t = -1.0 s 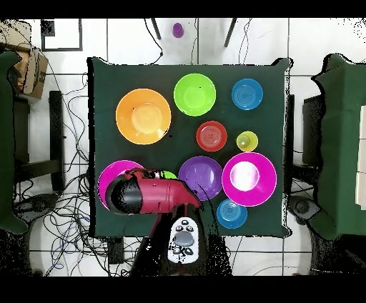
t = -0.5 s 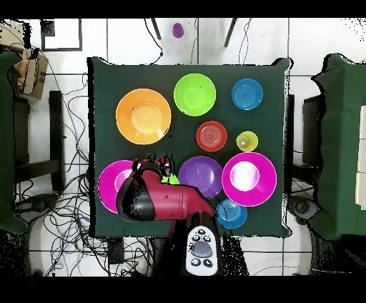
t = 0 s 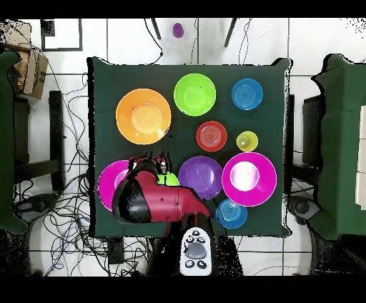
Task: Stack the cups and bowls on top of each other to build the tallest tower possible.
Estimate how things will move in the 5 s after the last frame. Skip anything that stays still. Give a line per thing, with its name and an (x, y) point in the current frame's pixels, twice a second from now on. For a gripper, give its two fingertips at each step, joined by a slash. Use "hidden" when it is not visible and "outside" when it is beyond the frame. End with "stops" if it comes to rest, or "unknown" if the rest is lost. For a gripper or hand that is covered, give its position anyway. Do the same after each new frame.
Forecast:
gripper: (150, 150)/(162, 150) (147, 148)/(159, 148) (147, 153)/(159, 152) (141, 164)/(153, 163) (139, 173)/(151, 172) (139, 185)/(151, 185) (136, 189)/(147, 188) (139, 188)/(150, 188) (143, 189)/(154, 189) (152, 182)/(163, 183) (152, 171)/(163, 171)

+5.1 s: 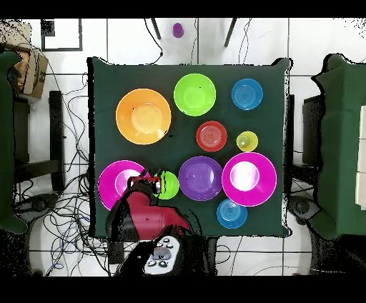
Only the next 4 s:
gripper: (144, 167)/(155, 168) (130, 166)/(141, 166) (146, 155)/(157, 157) (152, 157)/(163, 159) (149, 162)/(160, 163) (142, 168)/(153, 169) (139, 172)/(150, 172) (135, 176)/(146, 176) (139, 174)/(150, 175)

